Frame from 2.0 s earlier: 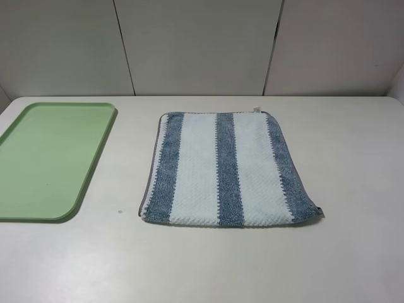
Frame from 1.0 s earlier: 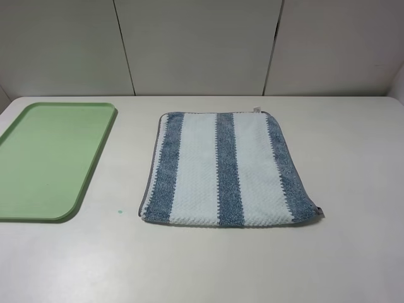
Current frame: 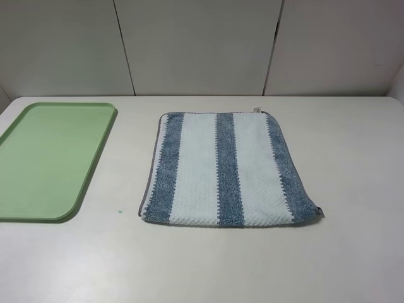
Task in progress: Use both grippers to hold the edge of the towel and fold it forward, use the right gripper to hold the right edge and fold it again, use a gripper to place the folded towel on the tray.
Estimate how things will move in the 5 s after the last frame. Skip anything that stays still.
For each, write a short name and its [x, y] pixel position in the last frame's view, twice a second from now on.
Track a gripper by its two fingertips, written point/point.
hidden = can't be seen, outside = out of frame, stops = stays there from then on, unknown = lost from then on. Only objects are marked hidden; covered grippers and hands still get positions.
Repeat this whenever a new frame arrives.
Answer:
left gripper: outside outside [52, 197]/[41, 136] [79, 214]/[75, 158] [110, 235]/[114, 185] [119, 241]/[125, 192] [125, 240]/[132, 194] [130, 239]/[139, 195] [136, 239]/[146, 196] [154, 242]/[165, 201] [158, 248]/[170, 207]
right gripper: outside outside [319, 181]/[339, 124] [304, 200]/[313, 147] [285, 221]/[283, 173] [289, 230]/[283, 185] [296, 238]/[287, 196] [295, 243]/[286, 202] [291, 248]/[283, 207] stops

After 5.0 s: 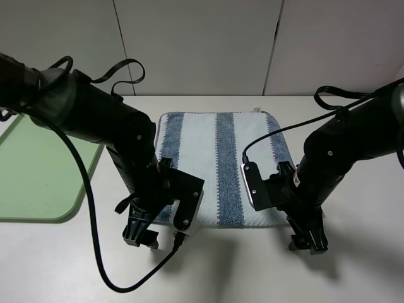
blue and white striped towel: [226, 171] [226, 171] [226, 171] [225, 175] [224, 176] [223, 176] [225, 186] [228, 194] [232, 198] [237, 201] [238, 201]
left gripper: [158, 248]/[170, 207] [164, 241]/[174, 202] [162, 244]/[171, 205] [171, 220]/[173, 214] [170, 220]/[171, 215] [167, 222]/[169, 216] [157, 230]/[159, 224] [148, 231]/[150, 225] [143, 221]/[145, 215] [140, 211]/[142, 205] [152, 199]/[154, 193]
right gripper: [289, 249]/[282, 208] [288, 249]/[281, 208] [286, 249]/[280, 209] [273, 222]/[272, 214] [274, 218]/[273, 212] [276, 215]/[275, 210] [288, 222]/[287, 217] [301, 224]/[300, 218] [312, 216]/[313, 209] [321, 206]/[322, 199] [314, 187]/[314, 181]

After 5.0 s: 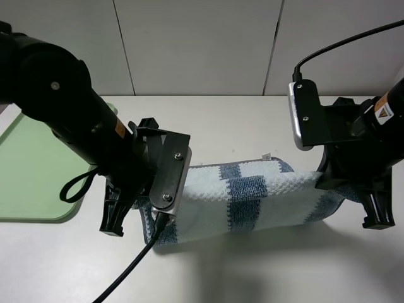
blue and white striped towel: [239, 201] [229, 198] [225, 195] [223, 192] stops
left gripper: [152, 201]/[154, 195] [155, 179]/[157, 174] [157, 175]/[158, 171] [161, 169]/[162, 165] [164, 164]/[165, 159] [170, 179]/[169, 150] [168, 169]/[163, 133] [151, 138]/[132, 91] [107, 114]/[67, 48] outside outside
right gripper: [316, 187]/[316, 182] [295, 177]/[295, 172] [283, 172]/[283, 167] [276, 166]/[277, 162] [274, 163]/[275, 158] [281, 170]/[280, 142] [279, 171]/[281, 137] [277, 180]/[291, 150] [271, 201]/[302, 171] [262, 207]/[305, 178] [261, 207]/[304, 178]

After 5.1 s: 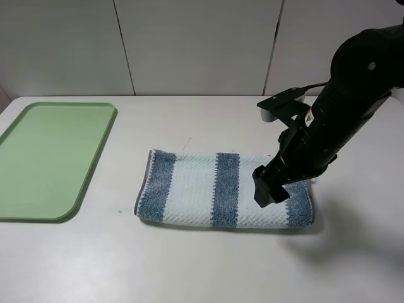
blue and white striped towel: [224, 191] [224, 191] [224, 191] [224, 191] [224, 191] [224, 191] [224, 191] [224, 191] [225, 191] [228, 191] [234, 190]
right gripper: [261, 207]/[304, 178] [260, 207]/[304, 178] [258, 206]/[304, 179] [251, 195]/[305, 177] [247, 190]/[299, 175] [265, 174]/[315, 170] [278, 175]/[326, 174] [273, 195]/[318, 190] [274, 197]/[317, 193] [278, 198]/[310, 195] [285, 195]/[297, 194]

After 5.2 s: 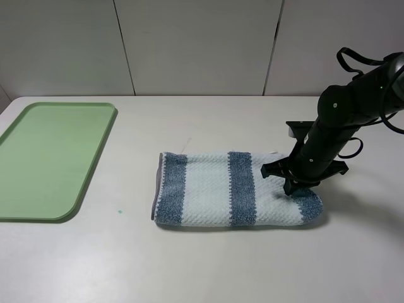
blue and white striped towel: [235, 190] [260, 185] [287, 183] [313, 183] [320, 185] [307, 191] [292, 195] [276, 194] [269, 191] [266, 183] [265, 181]
right gripper: [287, 194]/[292, 194] [310, 181]/[315, 180] [336, 172]/[342, 171] [363, 170]/[368, 169] [365, 169]/[371, 168] [338, 172]/[344, 170] [312, 177]/[318, 175] [288, 176]/[293, 175] [281, 171]/[286, 170] [277, 158]/[282, 157] [276, 155]/[281, 153]

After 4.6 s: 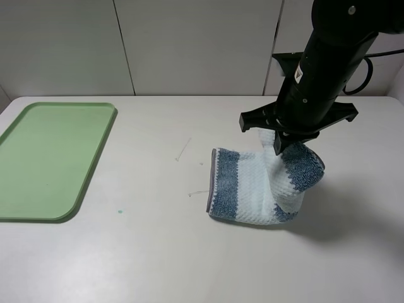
blue and white striped towel: [266, 181] [265, 181] [273, 173] [288, 166] [287, 165] [279, 167] [269, 174] [269, 176] [264, 181] stops
right gripper: [276, 155]/[282, 153] [276, 155]/[281, 153] [287, 143]/[292, 141] [315, 134]/[320, 132] [308, 133]/[314, 131] [289, 137]/[295, 135] [275, 147]/[280, 145] [274, 150]/[288, 144] [249, 153]/[292, 142] [246, 143]/[300, 132] [278, 134]/[338, 117]

